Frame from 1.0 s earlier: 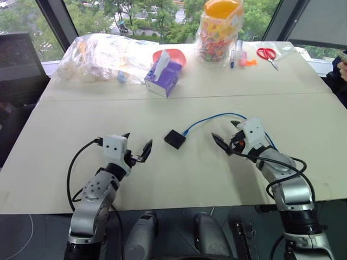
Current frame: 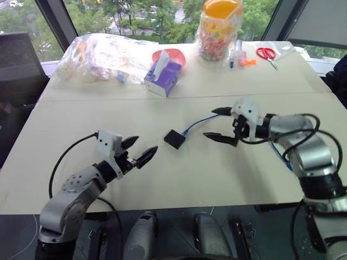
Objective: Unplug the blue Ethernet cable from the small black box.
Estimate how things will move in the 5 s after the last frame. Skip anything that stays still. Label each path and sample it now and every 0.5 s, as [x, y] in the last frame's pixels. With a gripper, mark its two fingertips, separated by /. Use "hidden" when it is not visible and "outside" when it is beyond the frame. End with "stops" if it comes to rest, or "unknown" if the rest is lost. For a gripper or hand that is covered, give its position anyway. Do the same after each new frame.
small black box: [175, 139] [172, 140] [166, 135] [161, 128] [155, 109] [153, 107] [151, 105] [150, 104] [149, 111] [149, 118] [149, 123]
blue Ethernet cable: [244, 118] [241, 118] [236, 117] [231, 118] [223, 116] [222, 116] [221, 116] [220, 116] [221, 119] [221, 123] [222, 125]
left gripper: [139, 136]/[158, 146] [136, 131]/[155, 141] [127, 131]/[147, 140] [121, 127]/[142, 136] [118, 116]/[139, 125] [130, 111]/[145, 118] [142, 105]/[151, 111] [152, 101]/[156, 106] [152, 108]/[155, 114] [152, 115]/[154, 121] [152, 120]/[154, 127]
right gripper: [203, 133]/[211, 111] [190, 135]/[182, 114] [182, 130]/[175, 115] [176, 124]/[171, 116] [169, 107]/[168, 105] [168, 104]/[167, 101] [167, 101]/[166, 98] [166, 102]/[165, 94] [166, 113]/[165, 104] [167, 123]/[165, 113] [165, 132]/[164, 120]

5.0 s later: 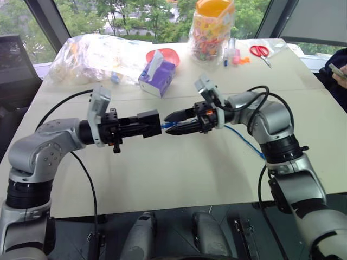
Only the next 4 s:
small black box: [149, 123] [152, 123] [152, 126] [151, 128] [151, 128] [147, 129] [141, 131] [153, 119] [160, 120]
blue Ethernet cable: [222, 125] [223, 126] [223, 127] [223, 127] [223, 128] [221, 128] [252, 122] [253, 118] [254, 115]
left gripper: [152, 120]/[154, 127] [154, 120]/[156, 127] [153, 123]/[155, 130] [151, 125]/[153, 131] [151, 125]/[153, 131] [147, 126]/[149, 133] [142, 128]/[144, 135] [156, 117]/[159, 123] [162, 118]/[165, 123]
right gripper: [165, 132]/[164, 120] [163, 133]/[164, 121] [164, 135]/[165, 125] [165, 139]/[163, 125] [164, 134]/[166, 127] [161, 134]/[162, 127] [192, 111]/[194, 108] [195, 105]/[196, 102] [197, 103]/[197, 100]

